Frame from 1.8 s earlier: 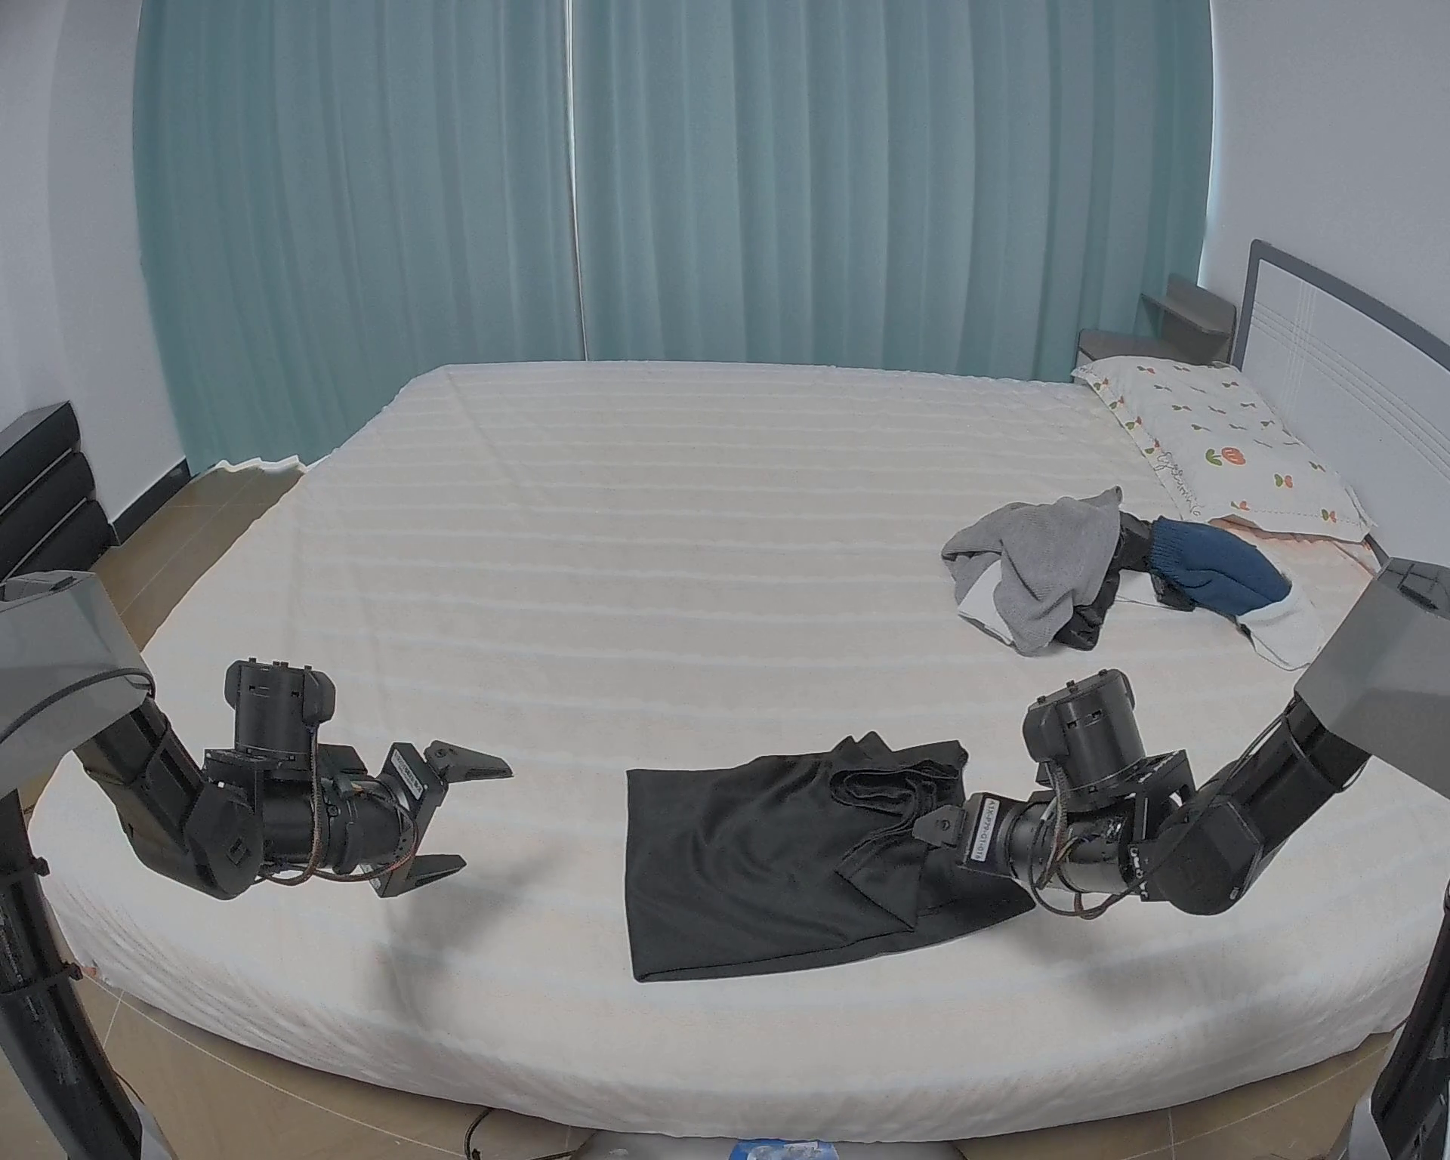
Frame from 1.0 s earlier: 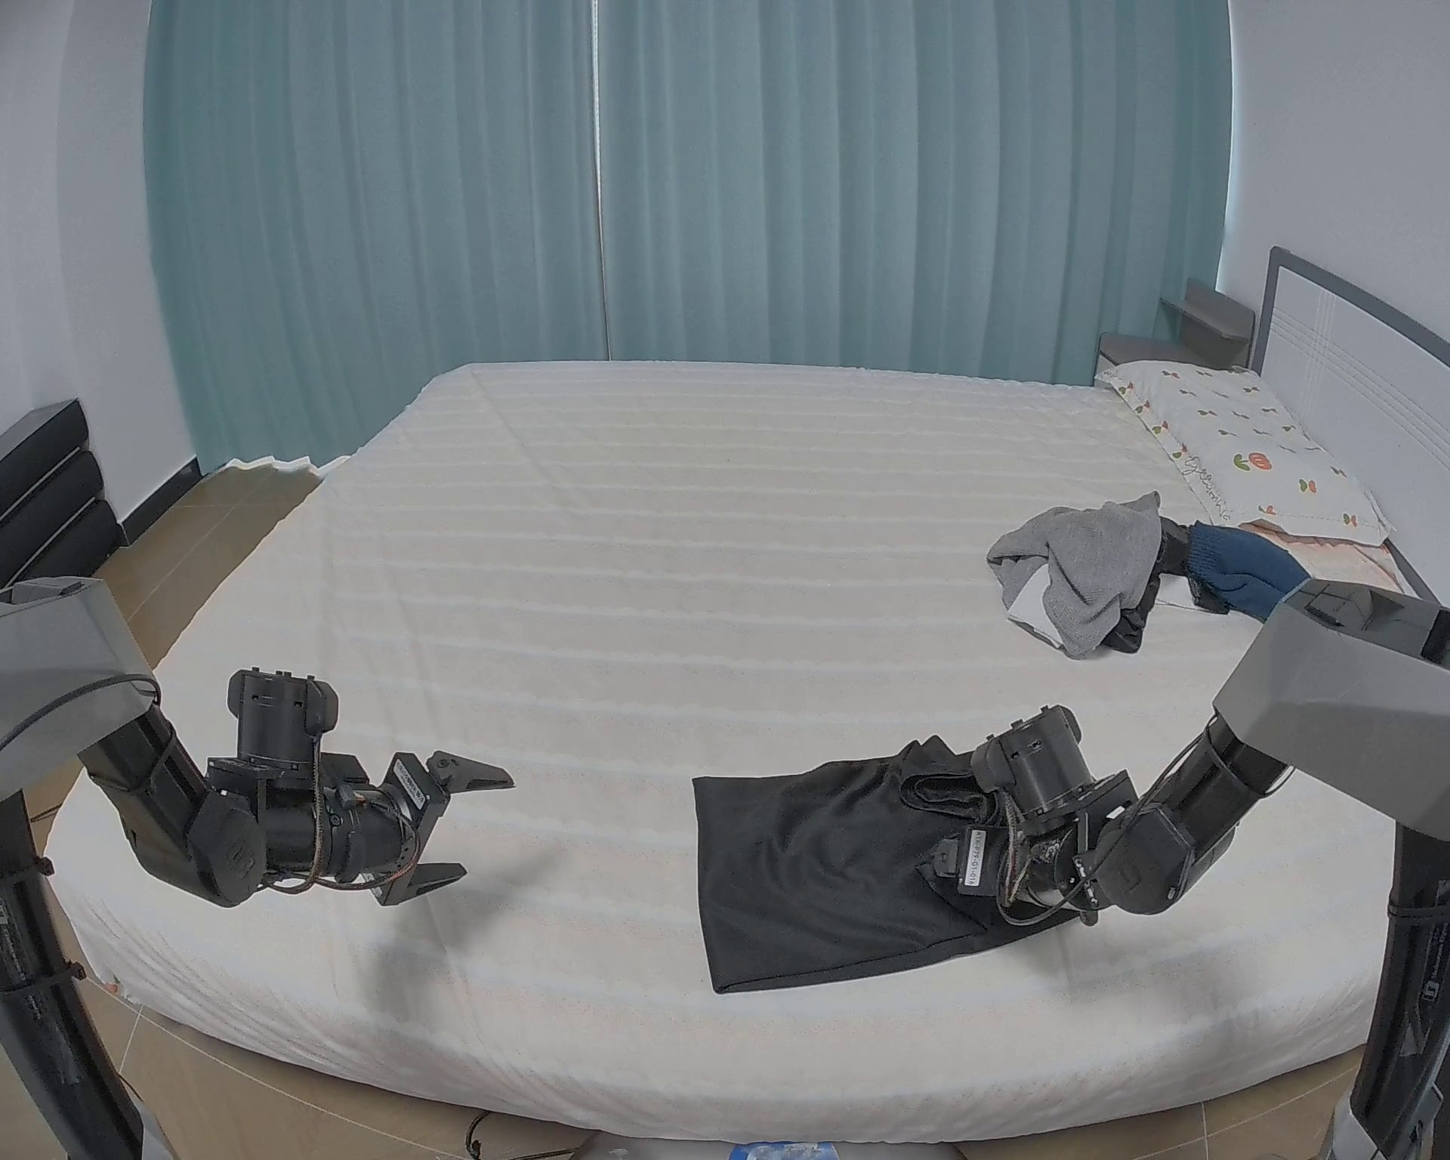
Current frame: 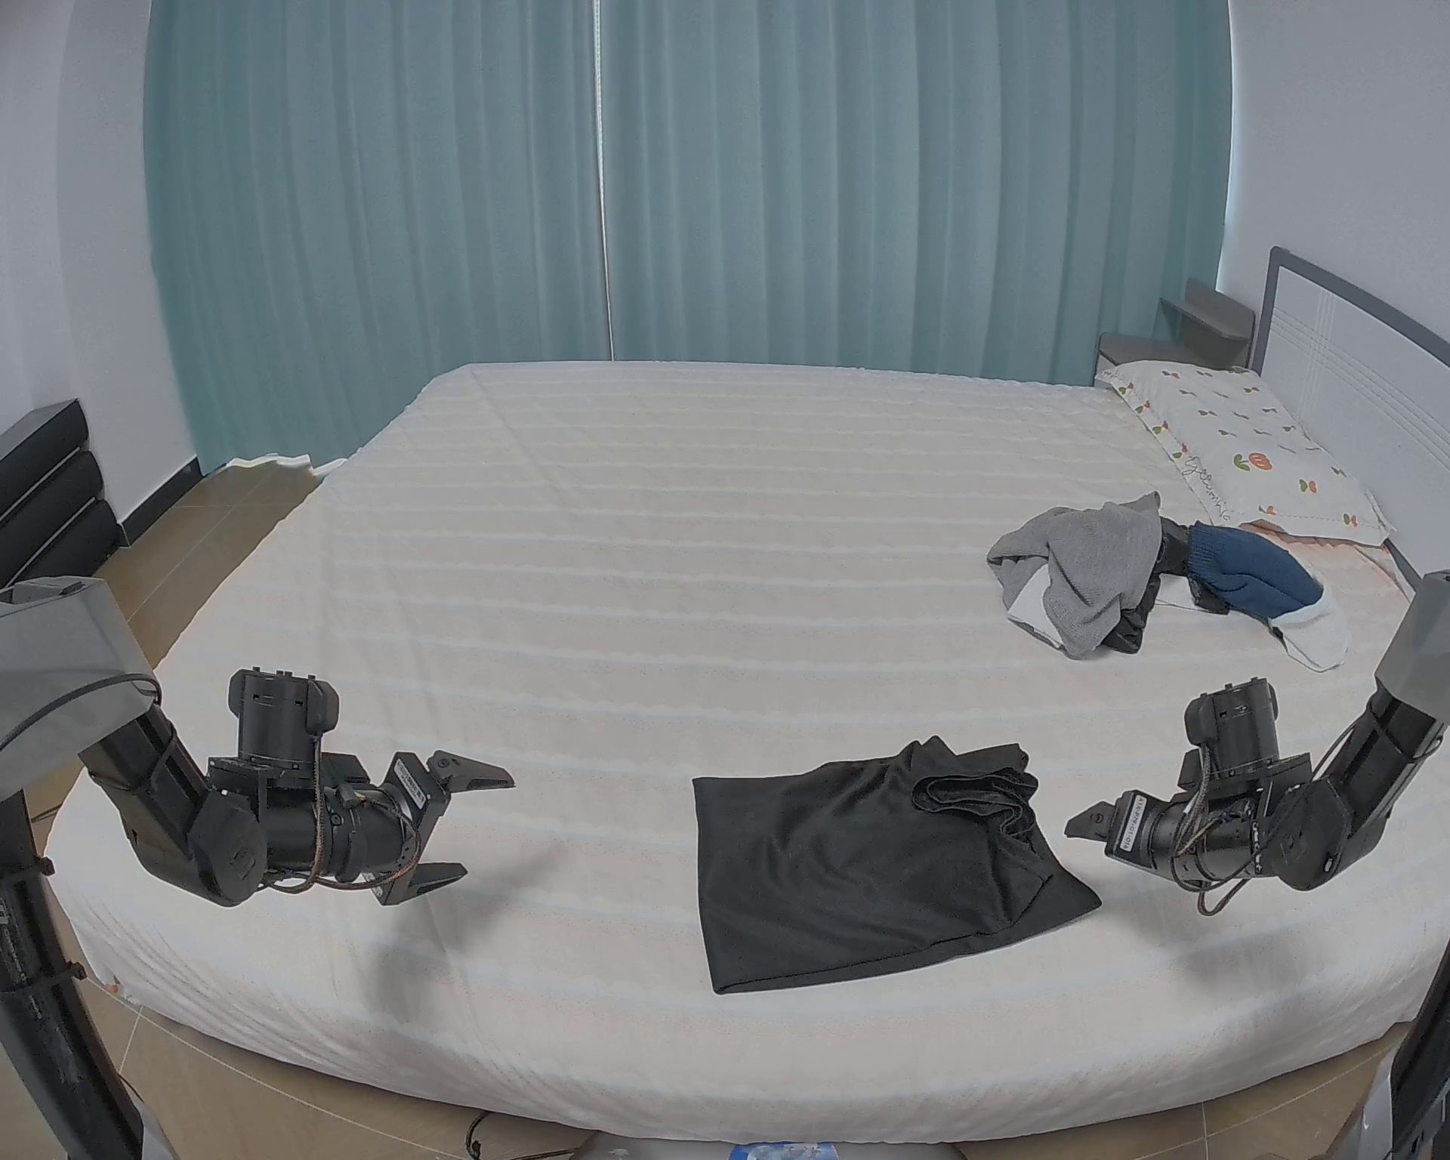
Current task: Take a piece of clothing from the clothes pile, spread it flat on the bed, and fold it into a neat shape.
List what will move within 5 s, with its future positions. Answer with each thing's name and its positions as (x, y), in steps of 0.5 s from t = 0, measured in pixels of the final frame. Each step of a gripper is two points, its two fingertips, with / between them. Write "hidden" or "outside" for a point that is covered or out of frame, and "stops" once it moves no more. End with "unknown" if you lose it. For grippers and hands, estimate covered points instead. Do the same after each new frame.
robot's left gripper: (464, 869)/(510, 782) (464, 869)/(510, 783) (464, 868)/(509, 782) (464, 868)/(509, 782) (464, 868)/(509, 782) (464, 868)/(509, 782) (464, 868)/(510, 782) (464, 869)/(510, 782) (484, 847)/(535, 763) (565, 781)/(630, 701) (643, 786)/(716, 723)
robot's right gripper: (1067, 816)/(1146, 849) (1003, 853)/(1086, 865) (1039, 871)/(1046, 871) (1057, 868)/(1084, 872) (1024, 800)/(1103, 829) (884, 768)/(970, 812) (863, 769)/(947, 813) (944, 709)/(1015, 760) (996, 690)/(1058, 743) (974, 693)/(1037, 738) (958, 692)/(1021, 735)

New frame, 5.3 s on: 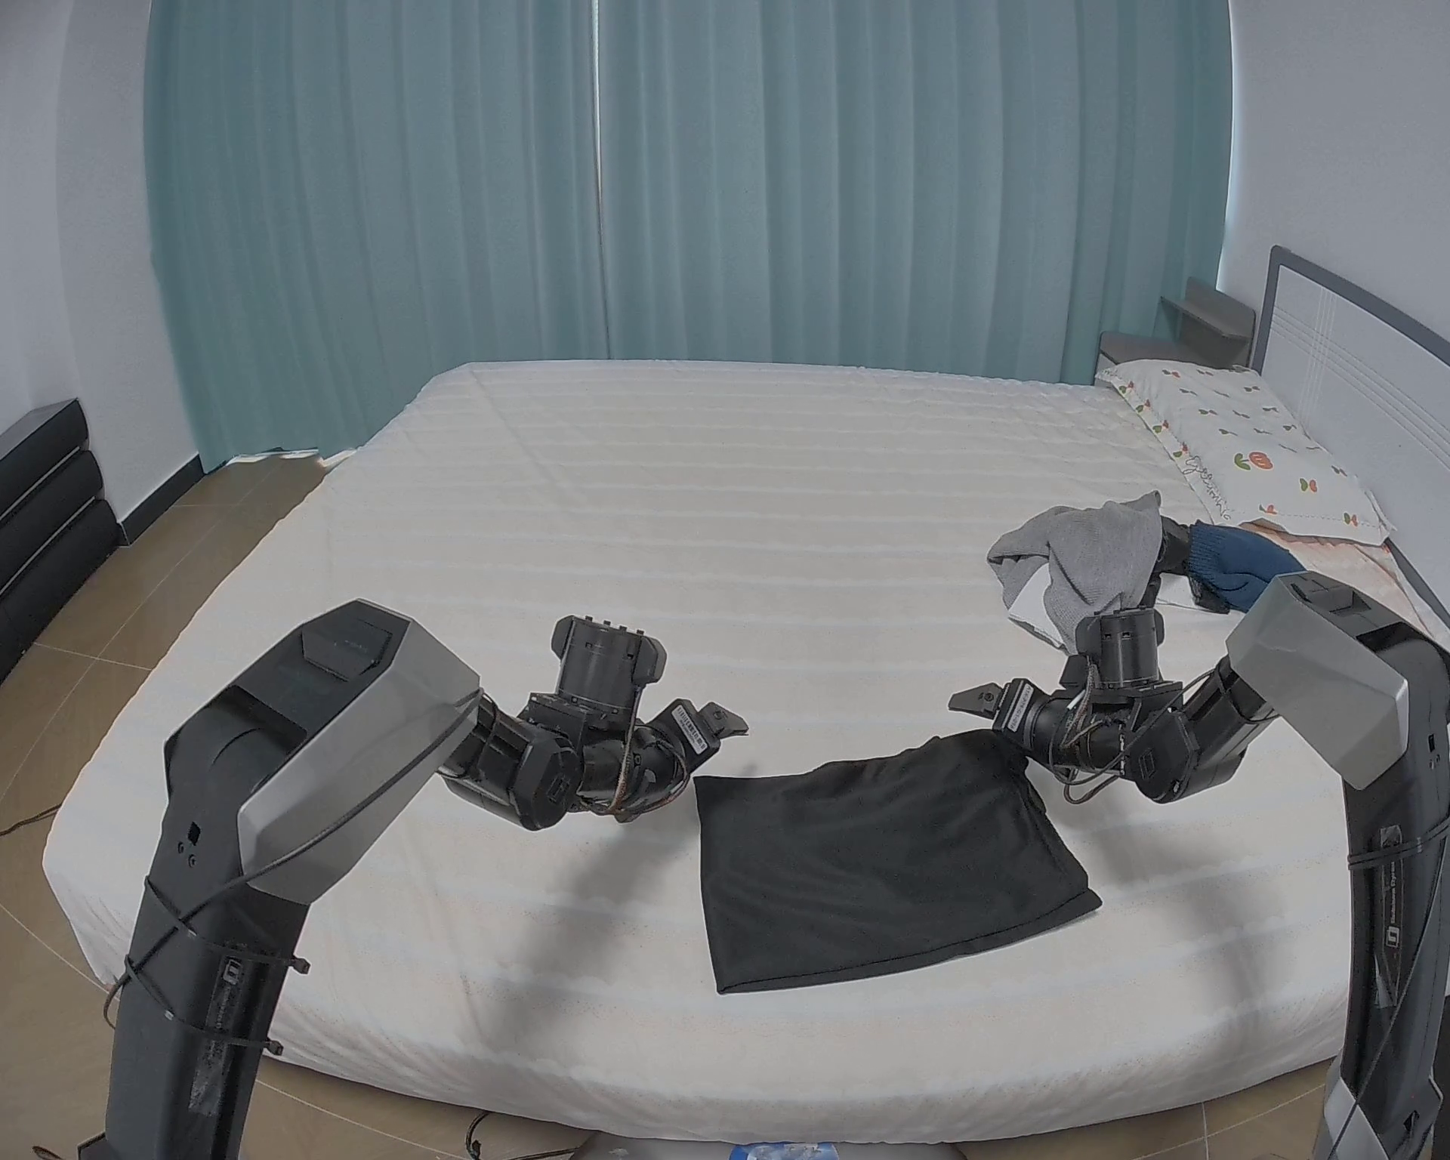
robot's left gripper: (668, 791)/(742, 732) (698, 769)/(702, 766) (689, 767)/(693, 764) (692, 771)/(696, 767) (659, 792)/(731, 735) (613, 825)/(686, 761) (602, 848)/(671, 775) (599, 845)/(668, 772) (600, 844)/(668, 770) (603, 844)/(673, 772) (644, 864)/(729, 807)
robot's right gripper: (957, 693)/(1019, 736) (987, 712)/(992, 716) (1006, 707)/(1009, 709) (1014, 716)/(1017, 718) (985, 698)/(1044, 742) (1017, 787)/(1077, 827) (1030, 807)/(1090, 841) (1062, 853)/(1068, 855) (1076, 854)/(1079, 855) (1062, 852)/(1102, 865) (1053, 805)/(1107, 853)

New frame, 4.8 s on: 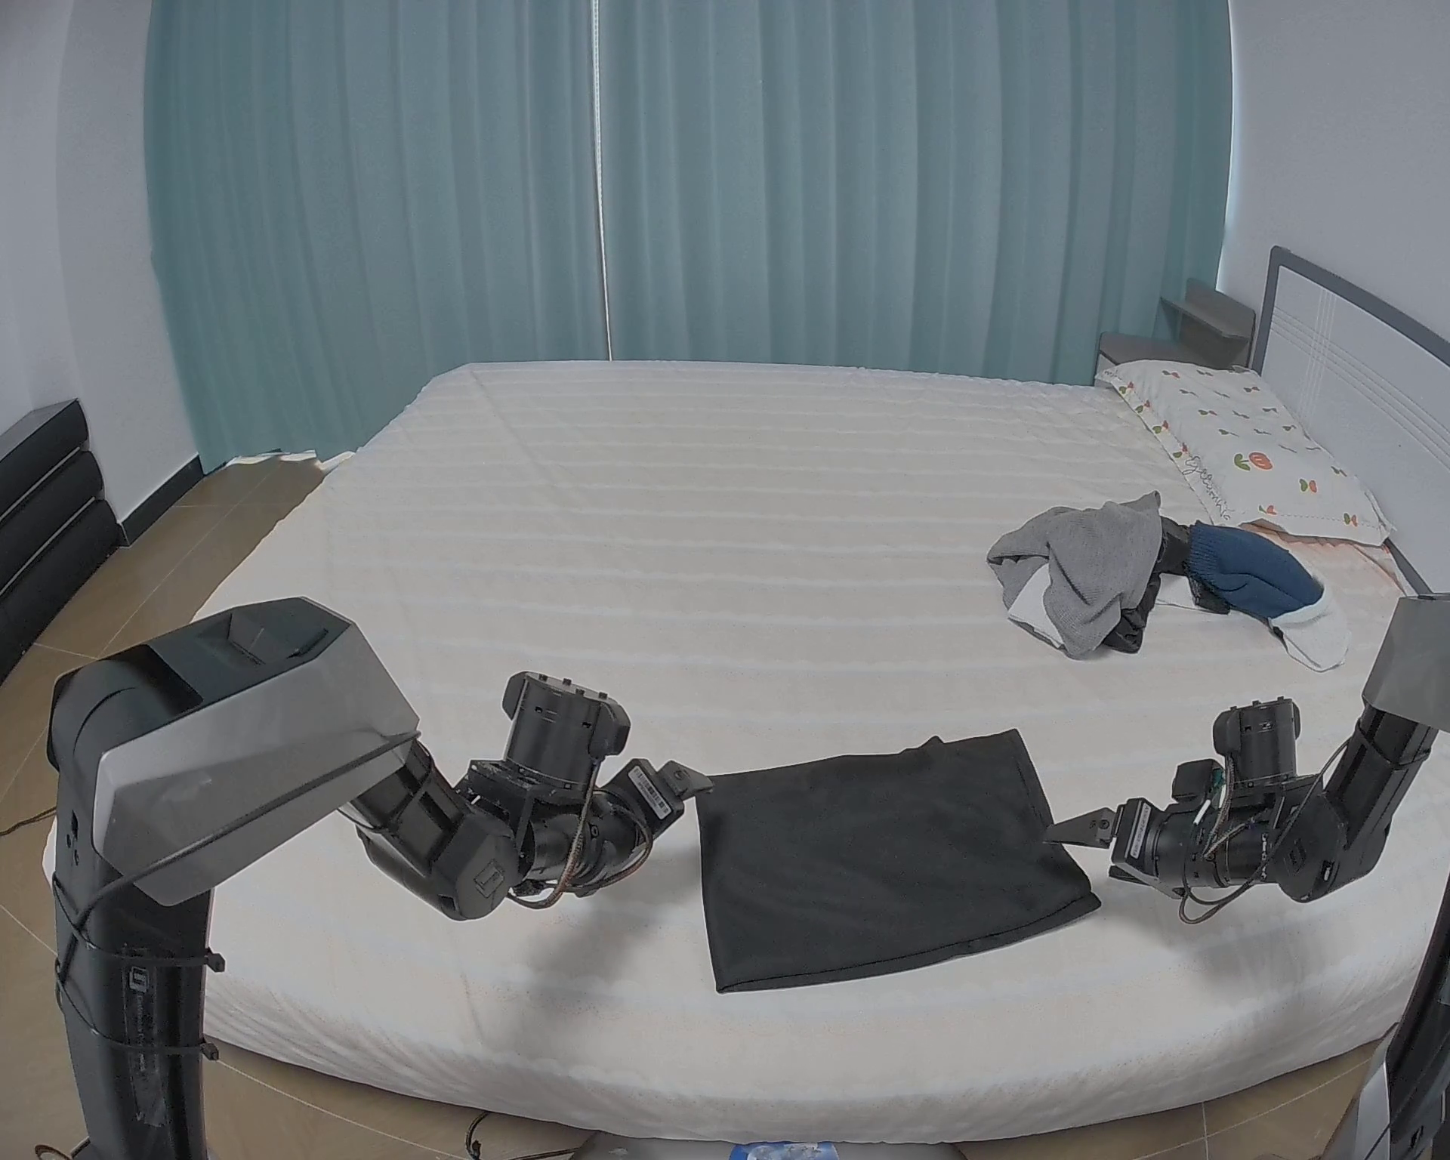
black trousers: (881, 863) (881, 863) (881, 863) (882, 862) (880, 862) (859, 863) (825, 865) (807, 865) (800, 869) (795, 873) (790, 878)
robot's left gripper: (630, 855)/(707, 789) (658, 872)/(748, 826) (681, 869)/(772, 829) (725, 852)/(737, 846) (717, 843)/(723, 840) (675, 844)/(681, 841) (635, 836)/(641, 832) (616, 840)/(622, 836) (617, 844)/(623, 840) (604, 845)/(610, 841) (594, 845)/(600, 841)
robot's right gripper: (1052, 823)/(1113, 860) (1058, 791)/(1103, 849) (1056, 803)/(1101, 860) stops

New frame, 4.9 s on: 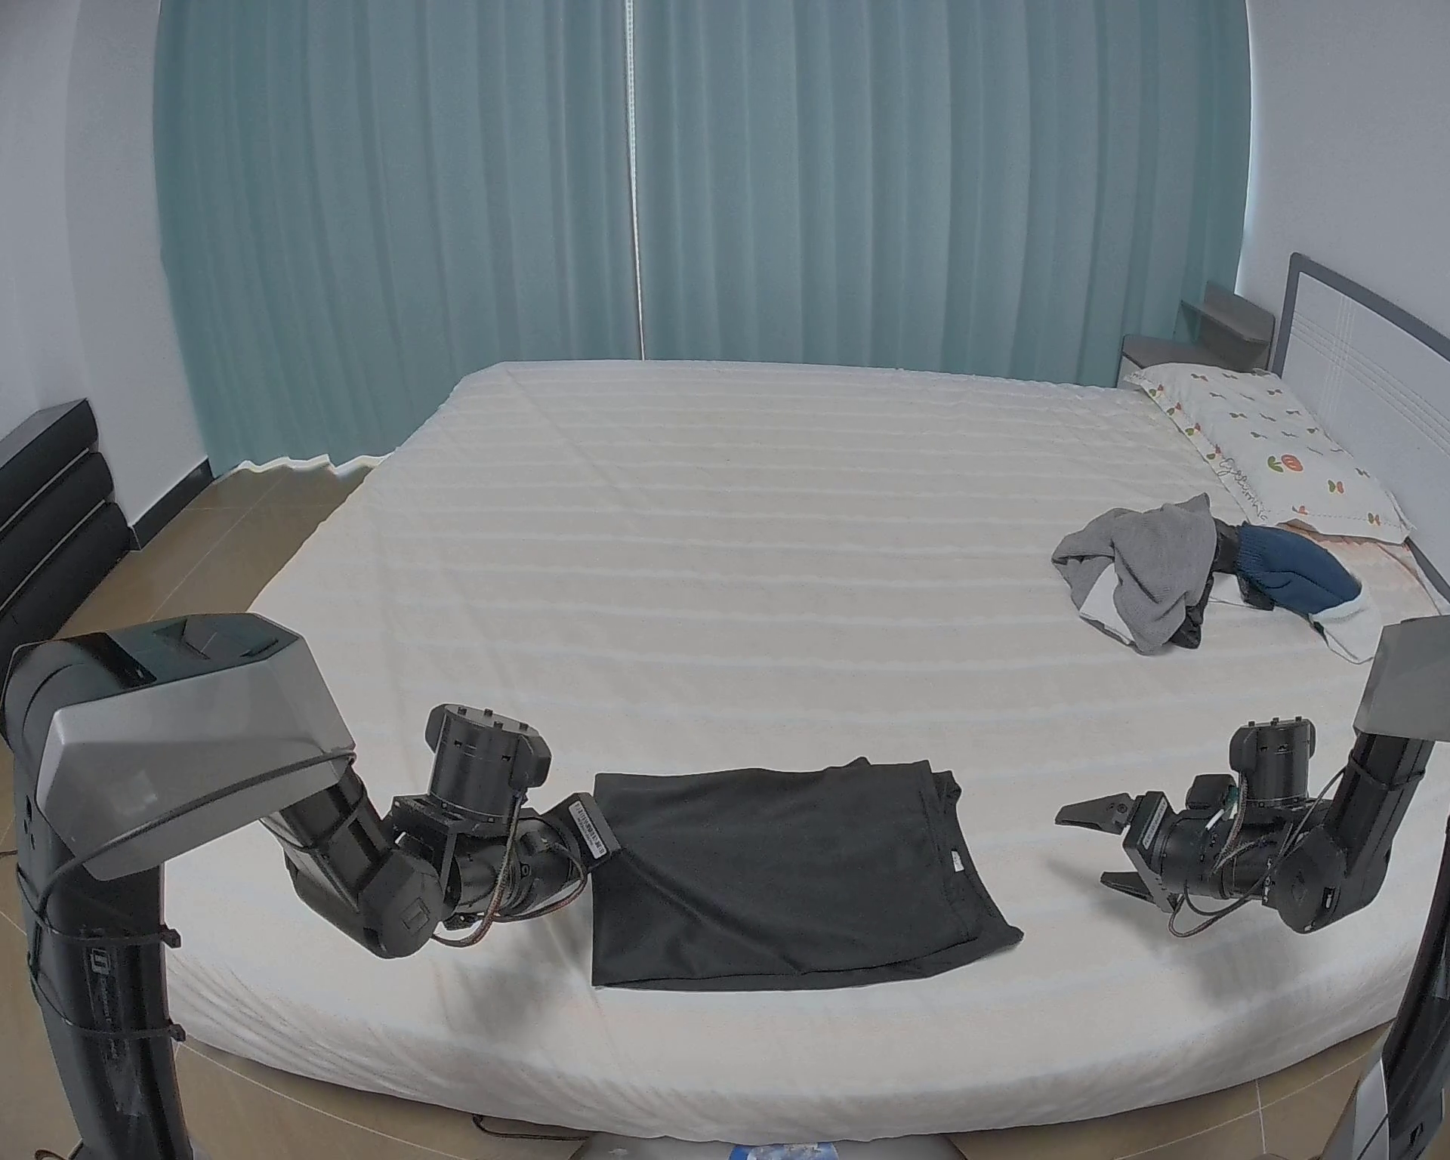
robot's left gripper: (596, 845)/(602, 841) (592, 844)/(598, 840) (598, 842)/(604, 838) (581, 864)/(624, 837) (556, 872)/(635, 812) (502, 830)/(580, 759) (367, 734)/(449, 648) (91, 709)/(168, 648) outside outside outside/(60, 933)
robot's right gripper: (1062, 807)/(1105, 867) (1060, 808)/(1103, 868) (1057, 809)/(1101, 868) (1057, 809)/(1101, 868) (1058, 810)/(1102, 869) (1034, 804)/(1087, 859) (1169, 688)/(1212, 742) (1336, 750)/(1378, 752) (1395, 930)/(1440, 850) (1427, 988)/outside (1359, 996)/(1436, 913)

